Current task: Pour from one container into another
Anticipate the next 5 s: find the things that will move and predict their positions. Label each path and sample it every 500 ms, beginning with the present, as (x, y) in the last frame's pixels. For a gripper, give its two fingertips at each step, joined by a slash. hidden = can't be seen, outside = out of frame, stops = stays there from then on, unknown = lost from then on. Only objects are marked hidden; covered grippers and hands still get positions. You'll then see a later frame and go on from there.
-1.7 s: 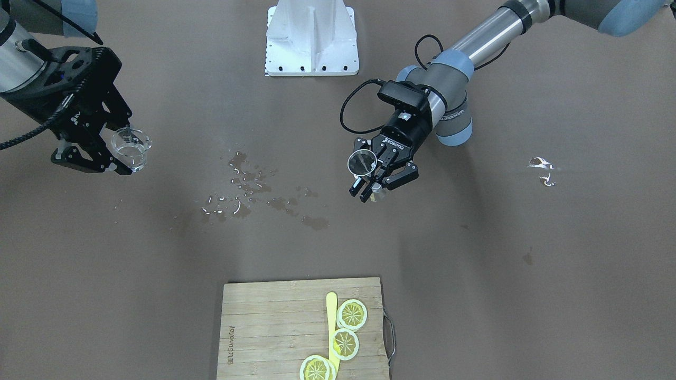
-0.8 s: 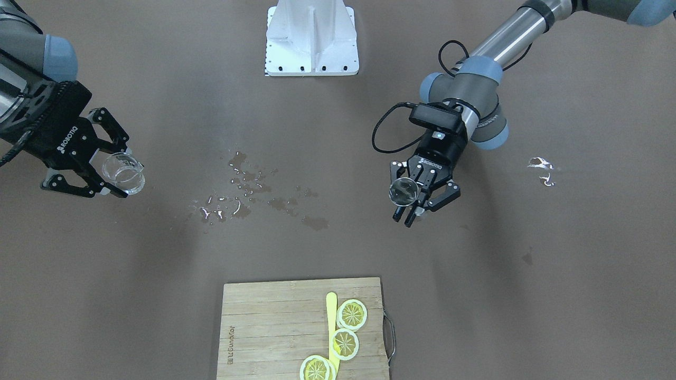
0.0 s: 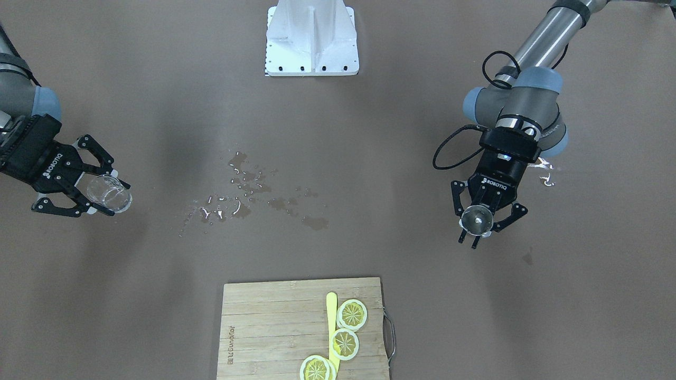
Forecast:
clear glass measuring cup: (109, 194) (104, 197) (98, 200) (93, 204) (85, 207) (77, 210) (77, 213) (86, 216) (90, 219) (91, 222) (91, 228)
steel jigger: (476, 221) (483, 211) (490, 202) (496, 193) (503, 193) (510, 195) (511, 192) (506, 186) (493, 176) (474, 165) (463, 159)
robot's left gripper: (471, 249)/(461, 244) (493, 247)/(483, 243) (502, 236)/(491, 234) (494, 221)/(484, 219) (506, 221)/(496, 220) (512, 225)/(503, 226) (523, 215)/(514, 216) (517, 207)/(509, 210) (508, 196)/(500, 199) (483, 184)/(475, 185) (471, 178)/(463, 180)
robot's right gripper: (128, 190)/(114, 213) (124, 196)/(111, 218) (129, 203)/(119, 224) (111, 200)/(101, 220) (93, 197)/(83, 216) (85, 204)/(75, 222) (93, 210)/(82, 229) (102, 213)/(91, 232) (103, 213)/(94, 232) (105, 206)/(87, 238) (105, 204)/(86, 239)

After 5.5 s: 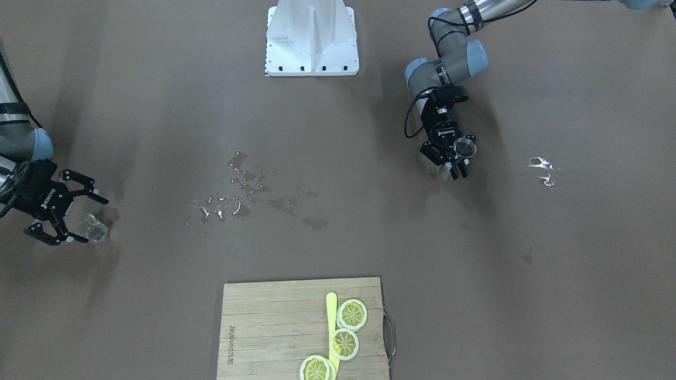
robot's left gripper: (466, 177)/(458, 178) (464, 177)/(456, 178) (463, 177)/(455, 178) (462, 176)/(452, 178) (465, 174)/(449, 177) (472, 165)/(436, 171) (468, 158)/(432, 162) (477, 148)/(441, 152) (476, 127)/(438, 128) (481, 109)/(440, 113) (478, 112)/(435, 120)
robot's right gripper: (107, 205)/(88, 240) (103, 206)/(83, 243) (89, 206)/(68, 246) (63, 214)/(35, 257) (42, 232)/(5, 277) (24, 250)/outside outside outside outside outside outside

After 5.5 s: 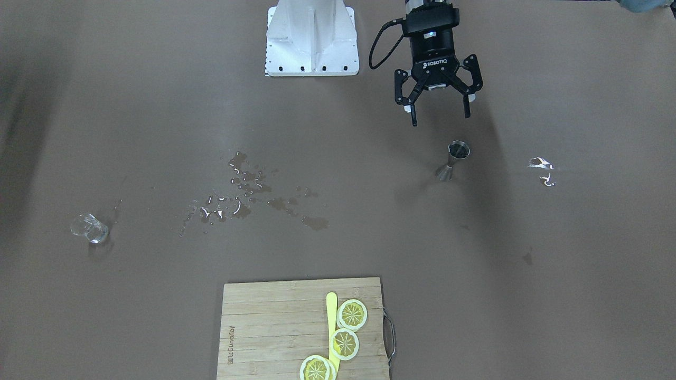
robot's left gripper: (466, 120)/(418, 128) (450, 179)/(400, 180) (490, 242)/(442, 228) (558, 267)/(509, 243) (635, 255)/(588, 236) (669, 223)/(627, 214) outside/(659, 159) outside outside stops

